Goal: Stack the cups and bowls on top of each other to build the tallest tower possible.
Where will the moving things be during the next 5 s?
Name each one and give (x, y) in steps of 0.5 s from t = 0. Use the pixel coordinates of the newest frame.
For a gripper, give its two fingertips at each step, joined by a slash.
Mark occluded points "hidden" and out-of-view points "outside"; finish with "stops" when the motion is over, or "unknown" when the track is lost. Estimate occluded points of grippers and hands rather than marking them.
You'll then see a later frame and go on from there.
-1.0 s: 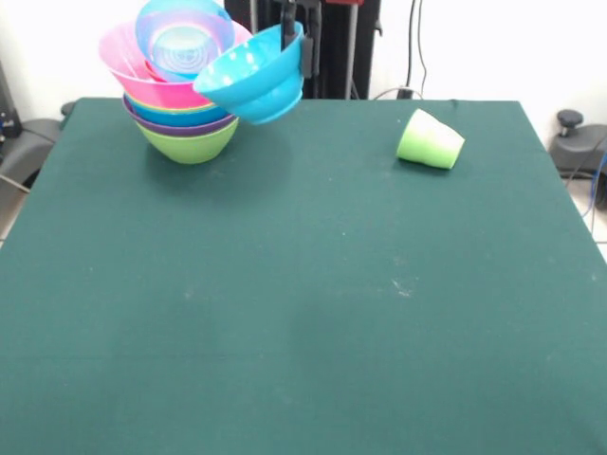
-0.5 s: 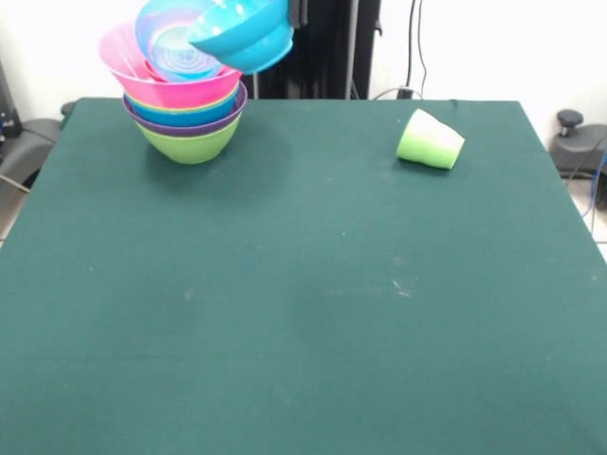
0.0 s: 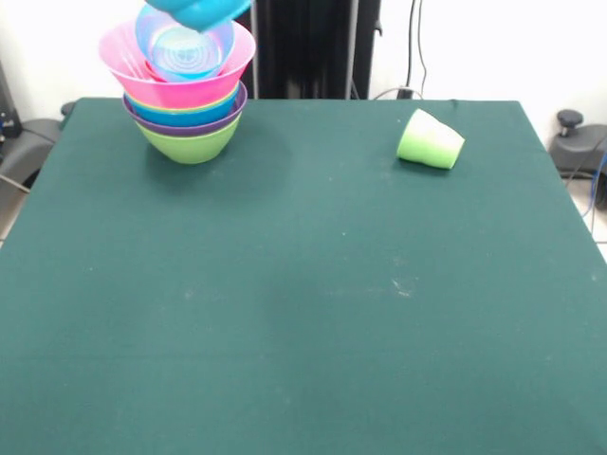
small blue bowl: (200, 6) (182, 2) (195, 5) (202, 10) (196, 15) (197, 19) (204, 19) (210, 20) (215, 24) (216, 27) (217, 33)
translucent blue bowl: (185, 38) (185, 38) (185, 38) (185, 38) (185, 38) (185, 38) (190, 37) (201, 34) (212, 33) stops
gripper: outside outside outside outside (226, 3)/(226, 3) (227, 13)/(227, 13) (233, 12)/(233, 12) (233, 18)/(233, 18) (236, 25)/(227, 23) (242, 29)/(216, 21) (258, 39)/(229, 32)

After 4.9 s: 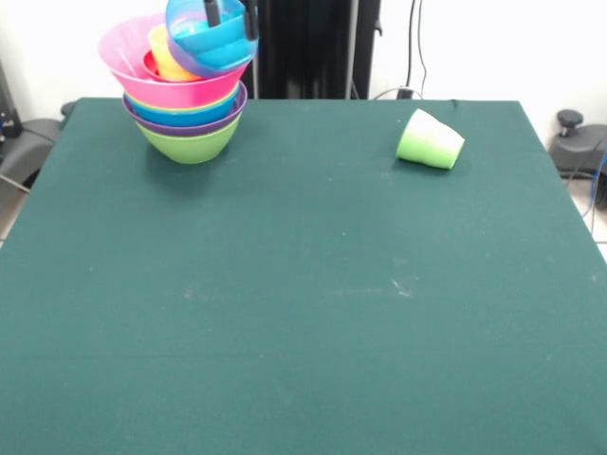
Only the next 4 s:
small blue bowl: (211, 29) (241, 45) (333, 236) stops
gripper: (250, 36)/(222, 29) (299, 33)/(265, 27) (297, 23)/(259, 17) (308, 52)/(268, 47) (372, 138)/(331, 133) (379, 165)/(341, 158) (369, 165)/(332, 158) (370, 165)/(332, 158) (372, 173)/(334, 166)

